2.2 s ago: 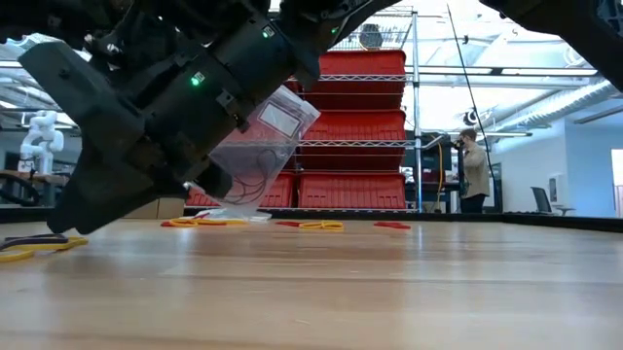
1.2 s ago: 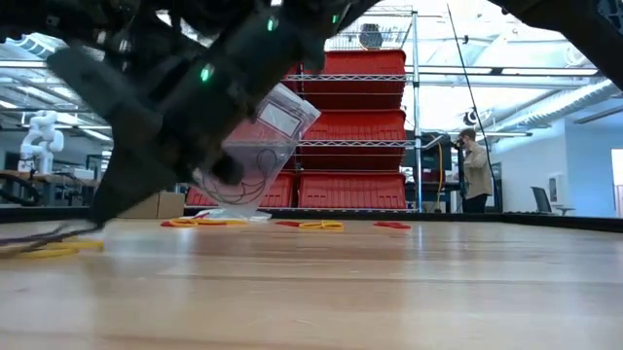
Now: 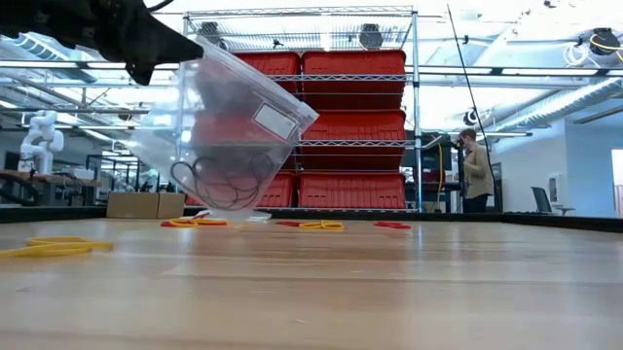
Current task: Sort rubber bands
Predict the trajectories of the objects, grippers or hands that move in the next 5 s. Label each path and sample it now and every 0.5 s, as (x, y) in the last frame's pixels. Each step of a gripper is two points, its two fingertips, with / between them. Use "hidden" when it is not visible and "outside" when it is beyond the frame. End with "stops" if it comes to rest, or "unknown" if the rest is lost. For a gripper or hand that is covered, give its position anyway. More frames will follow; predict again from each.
clear zipper bag: (224, 132) (219, 127) (218, 119) (217, 115) (219, 114) (220, 113) (220, 113) (220, 113) (216, 113) stops
black rubber band: (200, 41) (219, 32) (234, 18) (238, 11) (248, 18) (258, 24) (248, 45) (248, 58) (253, 74) (253, 74) (259, 95)
bundle of black rubber bands: (221, 181) (217, 180) (217, 175) (216, 170) (218, 167) (220, 164) (219, 164) (218, 163) (212, 166) stops
robot's left gripper: (201, 54)/(201, 54) (193, 41)/(193, 41) (193, 39)/(193, 39) (192, 34)/(192, 34) stops
robot's right gripper: outside outside outside outside outside outside outside (240, 29)/(240, 29) (234, 59)/(235, 61) (223, 45)/(235, 59) (234, 56)/(248, 70)

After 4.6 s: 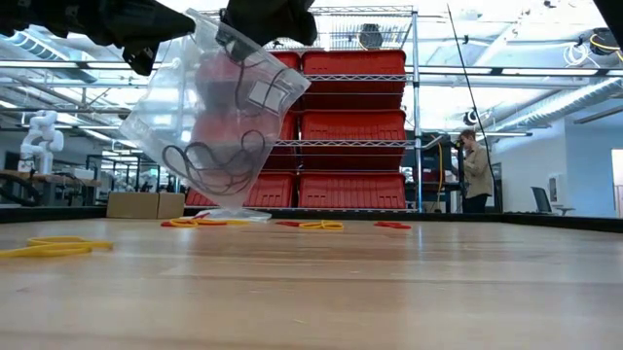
black rubber band: (253, 74) (261, 100) (267, 123) (265, 124) (263, 124) (262, 121) (262, 118) (265, 113) (268, 108) stops
robot's right gripper: (220, 38)/(233, 54) (234, 57)/(248, 71) (243, 68)/(260, 83) (313, 80)/(321, 86) (331, 80)/(331, 84) (325, 115)/(324, 116) (297, 73)/(297, 73) (263, 40)/(263, 40) (250, 30)/(250, 30) (286, 48)/(290, 54) (265, 50)/(265, 50)

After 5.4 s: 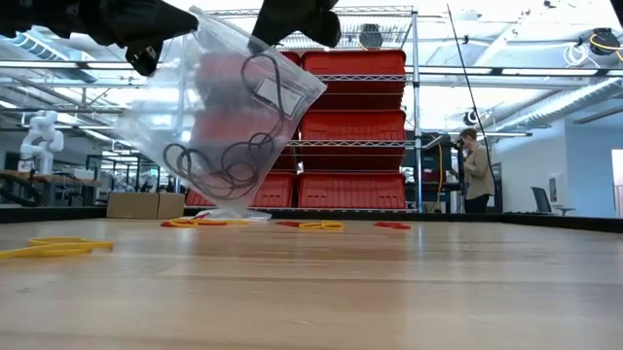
clear zipper bag: (221, 114) (209, 109) (209, 107) (223, 116) (219, 135) (242, 132) (258, 194) (278, 208) (278, 235) (288, 234) (303, 232)
black rubber band: (262, 107) (238, 118) (221, 131) (238, 152) (238, 183) (254, 180) (268, 225) (283, 231) (284, 236) (287, 235) (292, 233)
bundle of black rubber bands: (213, 170) (202, 160) (201, 151) (220, 167) (214, 194) (235, 184) (248, 226) (262, 233) (265, 237) (269, 236) (275, 234)
robot's left gripper: (196, 25)/(196, 25) (198, 22)/(198, 22) (201, 24)/(201, 24) (201, 28)/(201, 28) (203, 57)/(203, 57) (244, 46)/(244, 46) (259, 159)/(259, 159) (307, 128)/(299, 120) (267, 163)/(267, 163) (237, 186)/(237, 186) (252, 190)/(252, 190)
robot's right gripper: (249, 52)/(249, 52) (222, 31)/(222, 32) (213, 72)/(227, 87) (283, 36)/(291, 48) (382, 125)/(382, 125) (391, 109)/(391, 109) (400, 101)/(400, 101) (396, 85)/(399, 93) (406, 213)/(407, 212) (383, 228)/(383, 228) (346, 181)/(346, 181)

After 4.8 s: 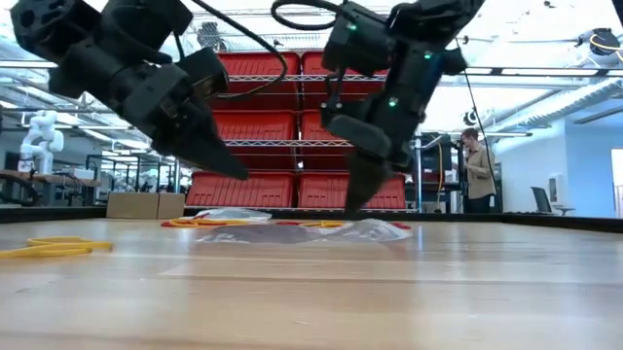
clear zipper bag: (303, 232) (306, 234) (310, 241) (312, 247) (321, 247) (321, 247) (349, 255) (330, 198) (326, 177) stops
black rubber band: (292, 233) (296, 235) (304, 237) (308, 239) (311, 239) (311, 239) (292, 245) (281, 207) (282, 192) stops
bundle of black rubber bands: (275, 234) (279, 235) (287, 238) (292, 240) (296, 240) (296, 240) (278, 245) (272, 217) (272, 204) stops
robot's left gripper: (249, 177)/(249, 177) (246, 212)/(246, 212) (224, 237)/(224, 237) (208, 235)/(208, 235) (219, 222)/(219, 222) (236, 208)/(236, 208) (265, 130)/(265, 130) (262, 125)/(261, 123) (270, 93)/(264, 78) (270, 100)/(267, 89) (270, 97)/(270, 96)
robot's right gripper: (344, 212)/(344, 212) (393, 213)/(393, 213) (421, 246)/(421, 246) (375, 146)/(375, 146) (352, 189)/(362, 199) (346, 228)/(360, 241) (345, 231)/(346, 232) (311, 132)/(311, 132) (306, 99)/(306, 99) (303, 96)/(303, 96) (301, 90)/(303, 91)

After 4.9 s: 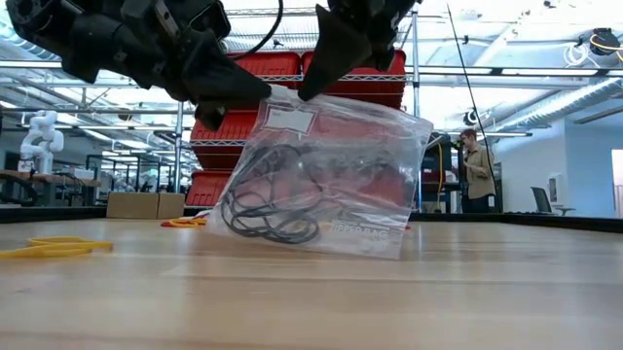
clear zipper bag: (323, 174) (321, 175) (320, 176) (317, 178) (308, 180) (298, 182) (297, 182) (301, 180) (300, 180) (298, 180) (293, 183)
black rubber band: (278, 189) (278, 192) (278, 193) (275, 195) (265, 196) (255, 196) stops
bundle of black rubber bands: (269, 201) (269, 204) (270, 206) (266, 207) (255, 208) (244, 207) stops
robot's left gripper: (269, 96)/(269, 95) (268, 101)/(268, 101) (267, 103)/(267, 103) (268, 102)/(268, 102) (269, 104)/(269, 104) (269, 102)/(269, 102) (270, 102)/(270, 102) (270, 102)/(270, 102) (270, 102)/(270, 102) (270, 102)/(270, 102) (267, 109)/(267, 109)
robot's right gripper: (302, 95)/(302, 96) (289, 70)/(298, 82) (280, 74)/(287, 88) (278, 96)/(282, 103) (289, 109)/(289, 109) (326, 129)/(327, 130) (368, 143)/(368, 144) (393, 151)/(393, 151) (411, 154)/(411, 154) (415, 151)/(415, 152) (355, 131)/(355, 133)

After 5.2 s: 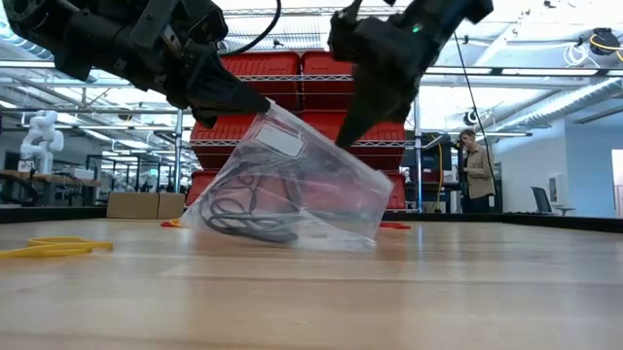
clear zipper bag: (290, 185) (292, 185) (316, 176) (389, 132) (428, 170) (450, 191) (468, 209) (470, 214) (473, 219) (477, 222) (485, 223)
black rubber band: (255, 197) (253, 198) (275, 193) (363, 159) (411, 181) (433, 202) (451, 220) (452, 221) (454, 221) (457, 222) (464, 222)
bundle of black rubber bands: (247, 209) (245, 210) (271, 203) (360, 166) (410, 187) (431, 206) (448, 221) (449, 221) (450, 221) (453, 222) (460, 222)
robot's left gripper: (267, 108)/(267, 108) (267, 108)/(267, 108) (269, 110)/(269, 107) (262, 100)/(263, 92) (250, 102)/(251, 96) (248, 106)/(250, 100) (245, 113)/(246, 108) (237, 126)/(239, 123) stops
robot's right gripper: (334, 143)/(336, 146) (315, 138)/(318, 153) (312, 142)/(312, 142) (376, 102)/(376, 102) (411, 146)/(411, 146) (464, 188)/(464, 188) (462, 197)/(469, 198) (448, 171)/(466, 171) (457, 219)/(458, 219) (481, 215)/(481, 215) (486, 171)/(486, 171)

